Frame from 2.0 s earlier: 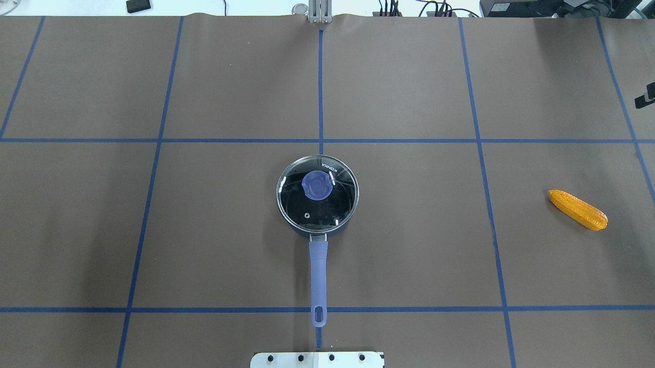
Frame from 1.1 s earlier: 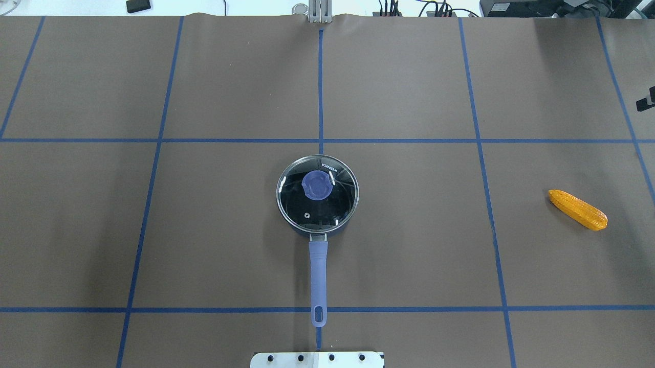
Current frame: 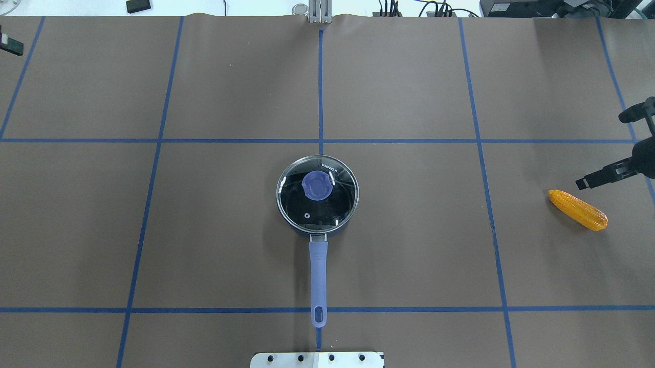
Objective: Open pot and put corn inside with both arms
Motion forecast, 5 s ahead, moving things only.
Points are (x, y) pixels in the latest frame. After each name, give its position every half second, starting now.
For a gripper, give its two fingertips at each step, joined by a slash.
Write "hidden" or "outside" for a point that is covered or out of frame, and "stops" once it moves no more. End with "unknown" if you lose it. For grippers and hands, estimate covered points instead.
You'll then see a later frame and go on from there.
yellow corn cob: (578, 210) (578, 210) (578, 210) (578, 210) (578, 210) (578, 210) (578, 209) (578, 208) (576, 207) (579, 186) (584, 157)
robot's left gripper: outside/(18, 50) (45, 47)/(89, 41) (125, 87)/(174, 82) (185, 120)/(233, 114) (207, 116)/(254, 110) (227, 109)/(275, 101) (232, 108)/(279, 100) (237, 108)/(283, 100) (244, 112)/(290, 104) (259, 131)/(304, 124) (277, 154)/(321, 149)
robot's right gripper: (579, 183)/(608, 173) (557, 211)/(584, 195) (553, 203)/(578, 185) (566, 196)/(590, 175) (564, 201)/(586, 178) (562, 204)/(584, 181) (572, 211)/(593, 188) (572, 215)/(588, 197) (569, 213)/(578, 201) (571, 199)/(581, 189) (574, 158)/(586, 150)

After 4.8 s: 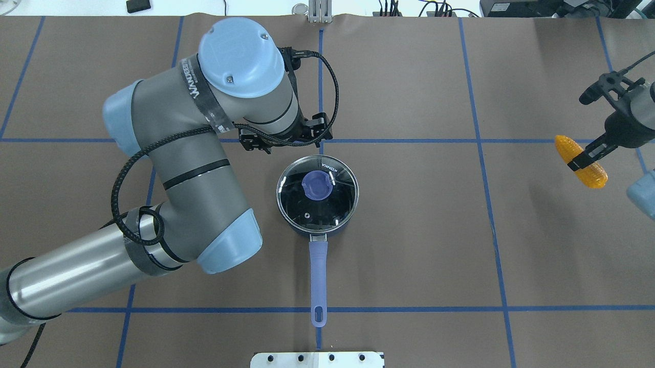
glass lid with blue knob: (317, 193) (317, 193) (317, 193) (317, 193) (317, 193) (317, 193) (317, 193) (317, 193) (318, 193) (318, 191) (290, 184)
yellow corn cob: (581, 162) (588, 149) (594, 141) (595, 140) (595, 140) (595, 140) (595, 140) (595, 140) (594, 140) (591, 137) (579, 122)
robot's left gripper: (271, 148)/(316, 142) (284, 162)/(327, 158) (291, 162)/(334, 158) (295, 172)/(337, 169) (296, 179)/(337, 176) (298, 181)/(337, 179) (300, 182)/(333, 181) (301, 183)/(329, 182) (302, 183)/(330, 181) (305, 178)/(333, 177) (275, 171)/(304, 172)
robot's right gripper: (572, 167)/(584, 159) (577, 150)/(589, 143) (584, 145)/(596, 137) (584, 144)/(597, 137) (584, 144)/(596, 137) (584, 144)/(596, 137) (584, 144)/(596, 137) (584, 144)/(596, 137) (584, 144)/(596, 137) (581, 142)/(593, 135) (569, 128)/(582, 121)

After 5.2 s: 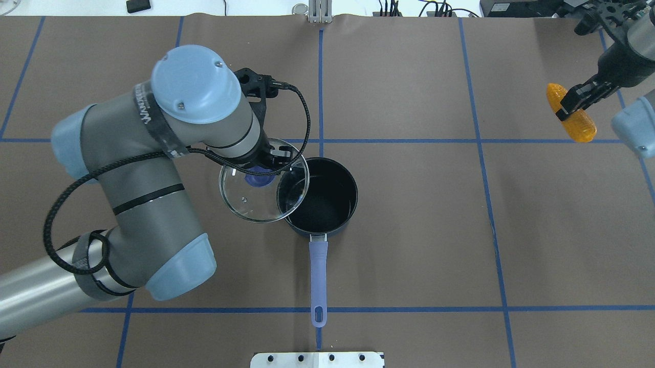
glass lid with blue knob: (264, 181) (203, 172) (132, 166) (80, 168) (60, 181) (51, 189) stops
yellow corn cob: (572, 113) (525, 114) (465, 136) (407, 164) (369, 181) (349, 189) (342, 190) (337, 190) (334, 191) (331, 192) (313, 201)
robot's left gripper: (249, 166)/(278, 169) (189, 156)/(217, 162) (111, 149)/(136, 158) (63, 152)/(83, 162) (44, 167)/(62, 177) (33, 176)/(52, 185) stops
robot's right gripper: (560, 118)/(574, 112) (514, 115)/(530, 112) (454, 136)/(473, 134) (394, 165)/(414, 164) (357, 179)/(377, 180) (335, 187)/(355, 187) (330, 186)/(349, 186) (328, 186)/(346, 186) (326, 187)/(344, 187) (323, 185)/(343, 185) (312, 181)/(354, 182)

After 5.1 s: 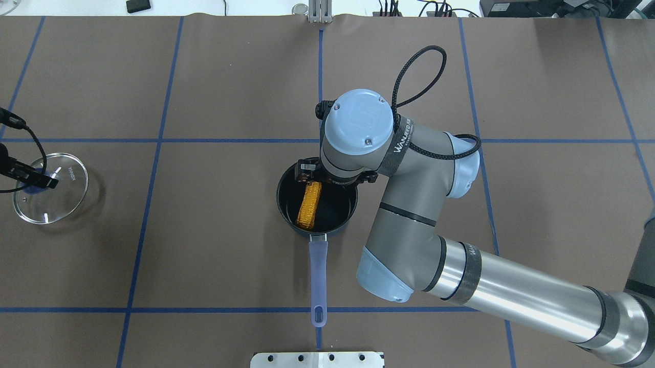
robot's left gripper: (35, 174)/(54, 184) (35, 173)/(54, 183) (34, 172)/(54, 181) (36, 171)/(55, 180) (35, 170)/(55, 180) (36, 168)/(58, 179) (38, 160)/(63, 173) outside/(23, 144) outside outside outside
robot's right gripper: (312, 181)/(354, 182) (312, 181)/(353, 182) (312, 181)/(353, 181) (312, 181)/(353, 181) (312, 181)/(353, 181) (312, 179)/(353, 179) (338, 152)/(379, 151) (416, 110)/(455, 107) (513, 79)/(551, 74) (607, 66)/(645, 62) outside

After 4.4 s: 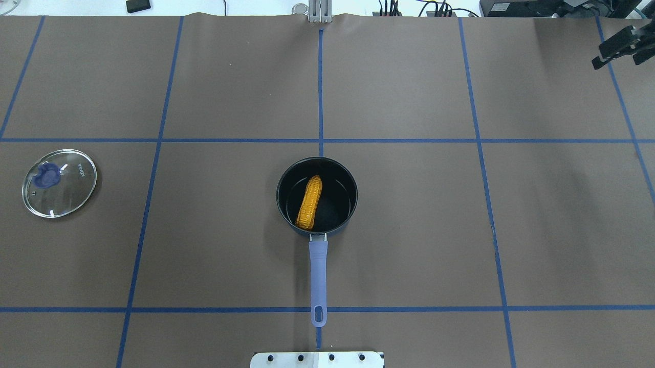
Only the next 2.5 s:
robot's right gripper: (594, 66)/(632, 61) outside outside outside stops

